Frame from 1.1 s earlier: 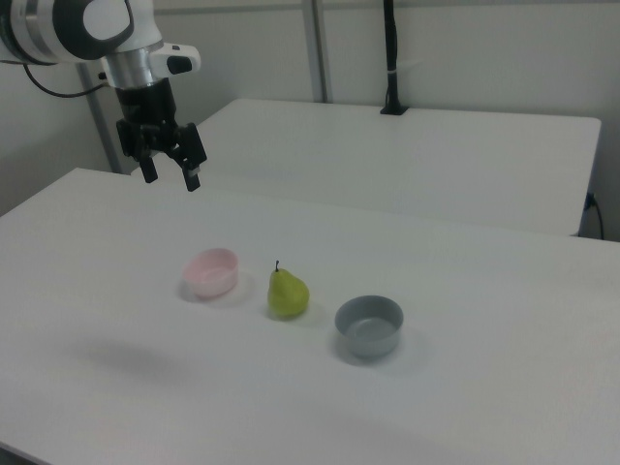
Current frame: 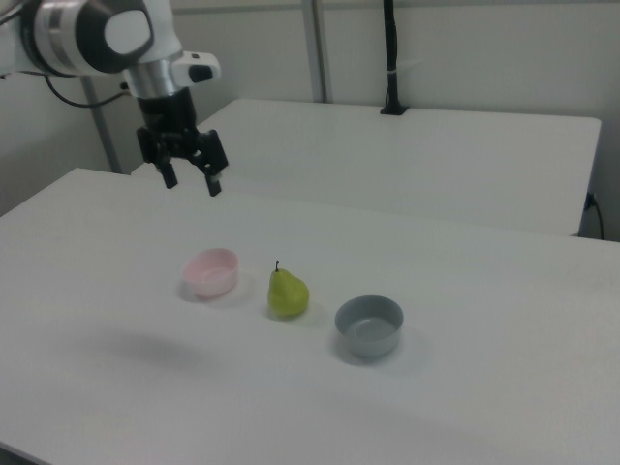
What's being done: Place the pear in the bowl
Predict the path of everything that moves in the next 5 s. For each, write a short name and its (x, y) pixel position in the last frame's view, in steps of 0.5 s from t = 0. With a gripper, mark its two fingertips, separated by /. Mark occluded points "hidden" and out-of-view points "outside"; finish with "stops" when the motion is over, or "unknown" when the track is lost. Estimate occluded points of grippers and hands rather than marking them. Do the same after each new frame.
green pear: (288, 294) (288, 294) (288, 294) (288, 294) (287, 292) (286, 287) (277, 265) (254, 220) (213, 211) (205, 227) (204, 248)
gripper: (213, 193)/(173, 187) (262, 219)/(220, 214) (283, 262)/(244, 257) (302, 288)/(263, 283) (308, 295)/(270, 291) (306, 295)/(273, 292) (300, 269)/(267, 266) (275, 220)/(243, 217) (229, 213)/(199, 210) (220, 237)/(191, 234) (220, 253)/(191, 250)

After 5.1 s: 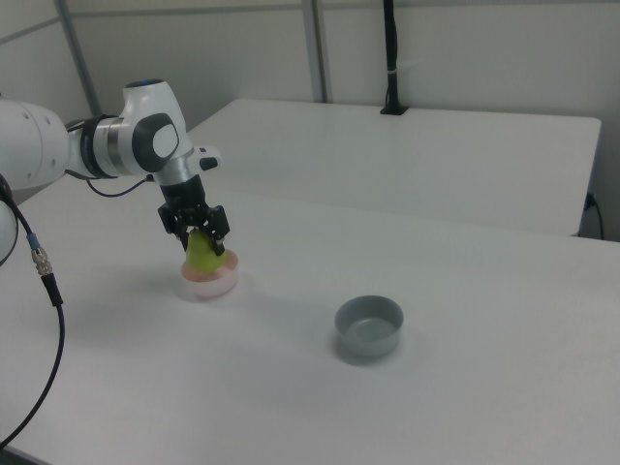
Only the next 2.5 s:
green pear: (204, 251) (207, 259) (209, 267) stops
gripper: (220, 254)/(191, 251) (222, 261)/(193, 258) (224, 260)/(191, 256) (226, 234)/(192, 230) (224, 199)/(190, 194) (219, 189)/(184, 178)

